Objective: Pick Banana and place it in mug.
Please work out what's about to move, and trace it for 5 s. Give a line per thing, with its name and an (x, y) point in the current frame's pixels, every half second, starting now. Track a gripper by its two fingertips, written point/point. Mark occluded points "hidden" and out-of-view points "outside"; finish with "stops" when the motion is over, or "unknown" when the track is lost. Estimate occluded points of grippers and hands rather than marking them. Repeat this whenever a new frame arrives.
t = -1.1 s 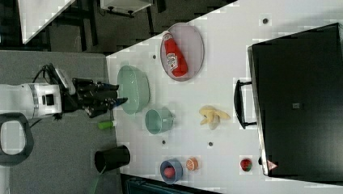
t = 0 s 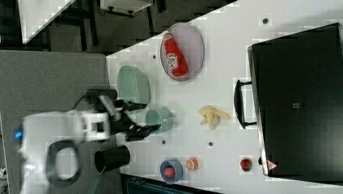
yellow peeled toy banana: (213, 116) (213, 116) (212, 116) (210, 114) (208, 111) (200, 116) (175, 120) (142, 124) (122, 127) (128, 128) (134, 129)
black two-finger robot gripper: (146, 106)/(161, 126) (173, 106)/(188, 124) (195, 106)/(208, 121) (201, 106)/(211, 116) (206, 105)/(214, 111) (199, 110)/(206, 117) (174, 115)/(181, 121) (141, 119)/(149, 126) (121, 122)/(129, 129) (127, 123)/(134, 130) (133, 124)/(139, 131)

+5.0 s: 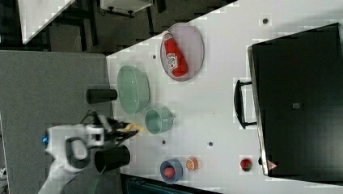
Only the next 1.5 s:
yellow peeled toy banana: (133, 129) (146, 125) (158, 121) (158, 121)
black two-finger robot gripper: (132, 125)/(139, 131) (136, 119)/(144, 131) (138, 114)/(146, 131) (119, 110)/(128, 130)

